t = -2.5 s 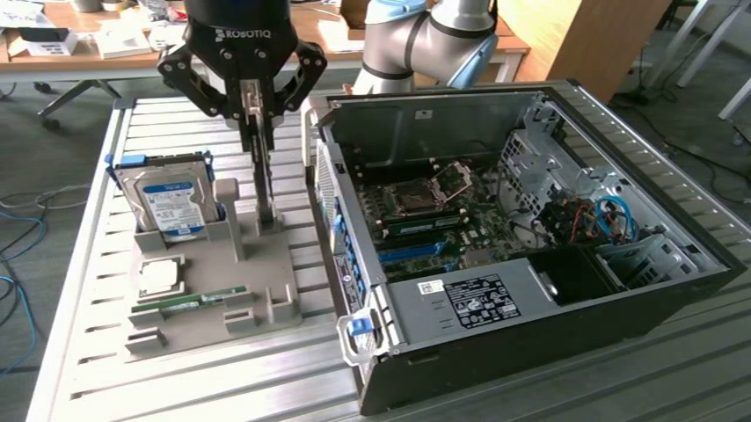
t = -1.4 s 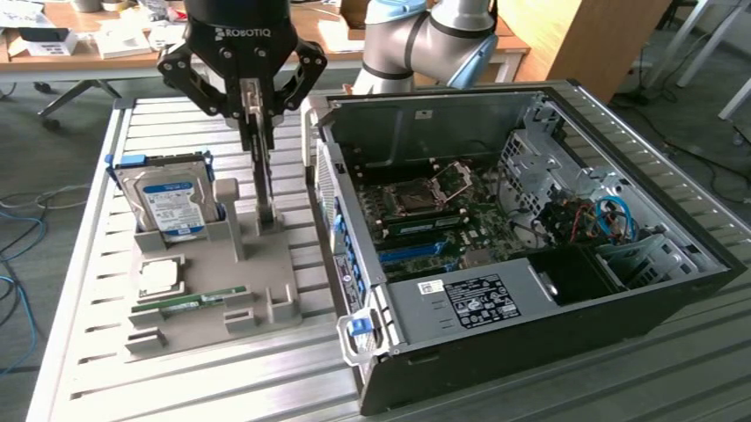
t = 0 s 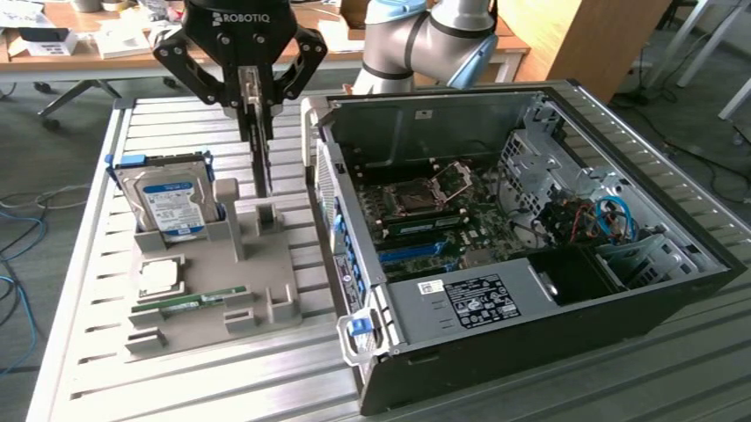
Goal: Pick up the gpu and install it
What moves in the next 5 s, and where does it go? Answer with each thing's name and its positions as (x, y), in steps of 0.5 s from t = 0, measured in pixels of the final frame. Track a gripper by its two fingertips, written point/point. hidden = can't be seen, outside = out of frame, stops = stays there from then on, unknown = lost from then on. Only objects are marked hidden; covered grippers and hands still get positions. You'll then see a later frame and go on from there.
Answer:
graphics card: (257, 136) (259, 136) (262, 136) (274, 135) (286, 134) (298, 133) (310, 132) (326, 131) (342, 130) (358, 128) (371, 127)
gripper: (266, 137)/(249, 138) (266, 136)/(249, 138) (270, 136)/(253, 137) (280, 135)/(263, 137) (291, 134)/(274, 136) (302, 133)/(285, 135) (314, 132)/(298, 133) (328, 131)/(312, 132) (344, 129)/(328, 131) (360, 128)/(344, 129) (374, 127)/(359, 128)

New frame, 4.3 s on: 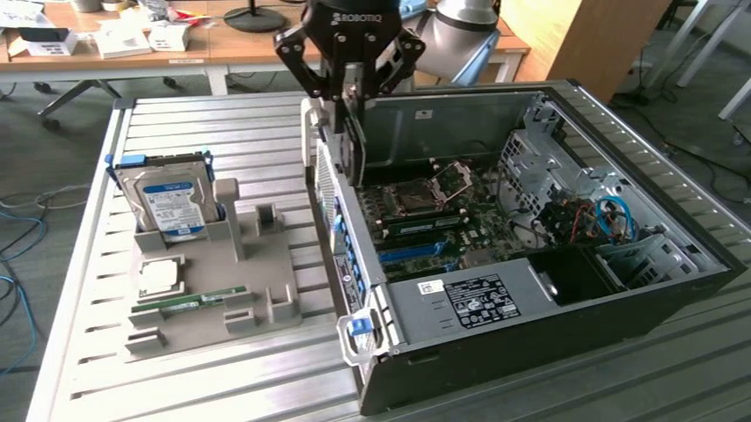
graphics card: (352, 129) (366, 128) (380, 127) (393, 125) (407, 124) (420, 123) (434, 121) (447, 120) (461, 118) (474, 118) (485, 117)
gripper: (353, 129)/(338, 130) (369, 127)/(354, 128) (383, 126)/(368, 127) (397, 125)/(382, 126) (410, 123)/(396, 125) (423, 122)/(409, 123) (437, 121)/(424, 122) (452, 120)/(439, 121) (466, 118)/(453, 119) (480, 117)/(467, 118) (493, 116)/(480, 117)

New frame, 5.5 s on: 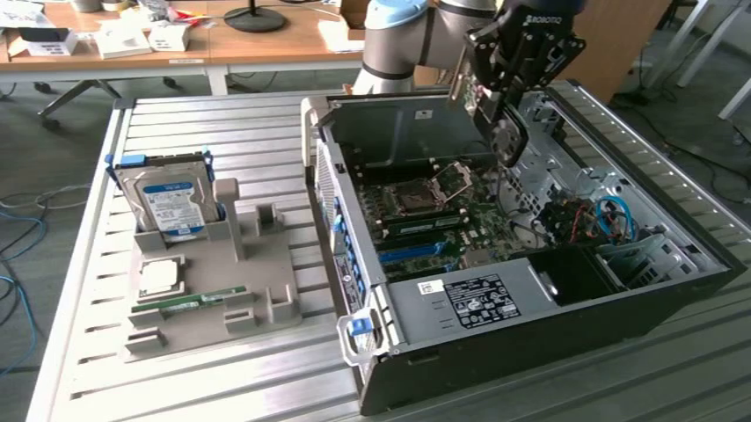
graphics card: (496, 115) (503, 114) (507, 113) (510, 113) (512, 112) (513, 112) stops
gripper: (503, 115)/(491, 116) (512, 114)/(501, 115) (516, 114)/(504, 115) (519, 114)/(507, 115) (520, 114)/(509, 115) (524, 113)/(513, 114) stops

